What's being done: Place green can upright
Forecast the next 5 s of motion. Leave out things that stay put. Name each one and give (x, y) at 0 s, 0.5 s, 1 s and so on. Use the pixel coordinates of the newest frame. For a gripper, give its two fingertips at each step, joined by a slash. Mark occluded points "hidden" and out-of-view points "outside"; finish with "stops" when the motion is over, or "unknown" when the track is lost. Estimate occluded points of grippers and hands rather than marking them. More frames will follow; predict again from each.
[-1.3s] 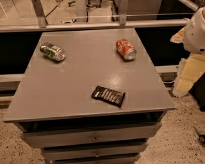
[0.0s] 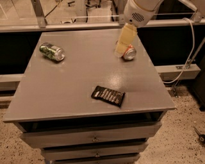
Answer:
green can: (53, 52) (53, 51) (54, 51) (53, 51) (54, 51) (53, 51) (53, 51) (53, 51) (54, 51) (54, 50) (56, 42)
robot gripper: (118, 56)/(128, 25) (114, 54)/(126, 24) (99, 47)/(115, 19) (78, 42)/(96, 16) (59, 40)/(78, 16) (46, 47)/(64, 23) (39, 53)/(57, 29) (39, 57)/(59, 33) (43, 57)/(57, 38) (46, 54)/(55, 41) (46, 45)/(55, 33)

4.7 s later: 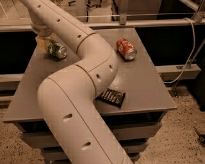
green can: (54, 49) (57, 39) (61, 32) (62, 34) (61, 43) (62, 39) (63, 35) (62, 35) (60, 41) (59, 47) (59, 52)
robot gripper: (45, 53)/(55, 40) (46, 40)/(56, 29) (48, 31)/(58, 22) (50, 31)/(57, 22) (50, 39)/(57, 29) (52, 37)/(59, 24) (53, 34)/(61, 20) (54, 34)/(61, 19) (52, 41)/(59, 25) (51, 47)/(57, 31) (52, 52)/(57, 36)

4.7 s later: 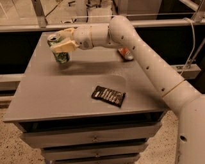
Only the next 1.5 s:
green can: (59, 49) (60, 54) (60, 55) (60, 55)
robot gripper: (51, 49)/(56, 33) (52, 53)/(57, 37) (59, 61)/(66, 37) (65, 67)/(74, 35)

